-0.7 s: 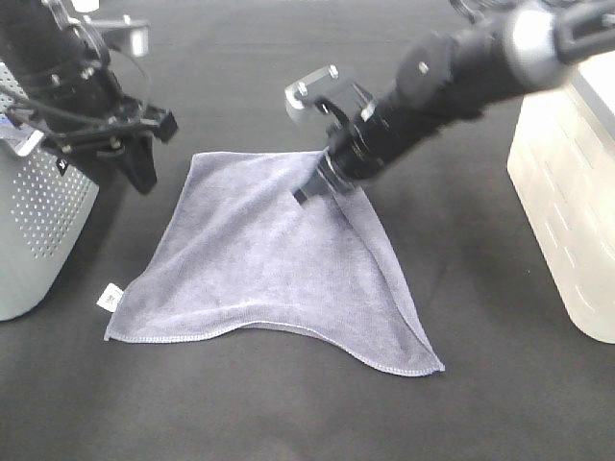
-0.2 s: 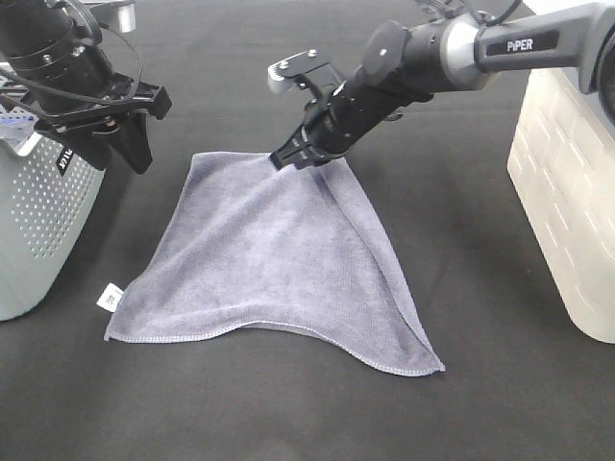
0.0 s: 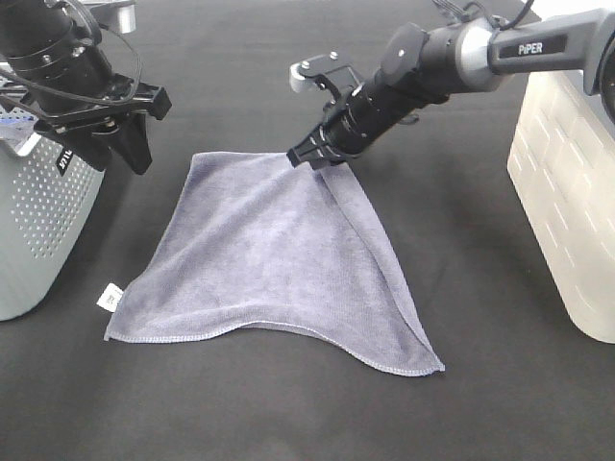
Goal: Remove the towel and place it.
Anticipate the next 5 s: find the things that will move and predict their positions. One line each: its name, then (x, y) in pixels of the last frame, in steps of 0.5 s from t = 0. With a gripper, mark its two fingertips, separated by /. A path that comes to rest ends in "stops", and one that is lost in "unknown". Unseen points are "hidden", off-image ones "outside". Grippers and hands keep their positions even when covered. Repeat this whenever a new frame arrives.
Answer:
grey-purple towel: (276, 260) (279, 258) (281, 257) (281, 257) (281, 256) (281, 253) (279, 250) (279, 250) (279, 250) (282, 250) (285, 251)
right gripper: (310, 164)/(317, 168) (348, 158)/(355, 163) (370, 140)/(377, 146) (345, 156)/(351, 161) (343, 175)/(349, 181) (380, 168)/(386, 174) (410, 146)/(415, 152) (394, 133)/(401, 138) (369, 155)/(376, 160) (389, 228)/(396, 232) (409, 301)/(416, 304)

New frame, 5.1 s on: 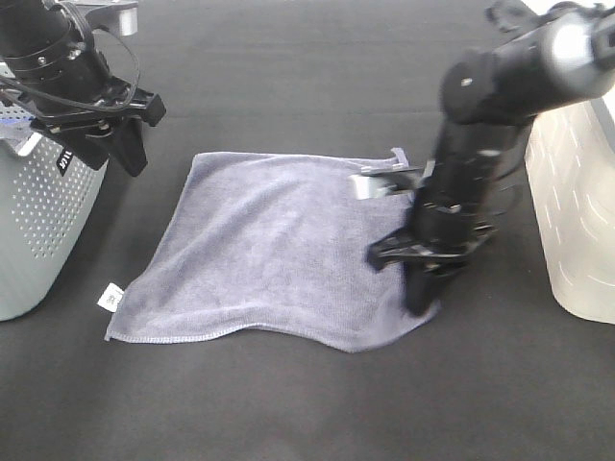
left gripper: (136, 175)/(96, 169) (144, 172)/(104, 167) (151, 169)/(112, 165) (152, 169)/(113, 164) (151, 170)/(113, 165) (147, 177)/(108, 172) (127, 151)/(65, 147) outside outside outside outside
right gripper: (411, 311)/(419, 314) (390, 307)/(397, 310) (368, 303)/(376, 307) (368, 313)/(376, 317) (420, 348)/(428, 351) (444, 327)/(451, 330) (460, 251)/(472, 259) outside outside outside outside

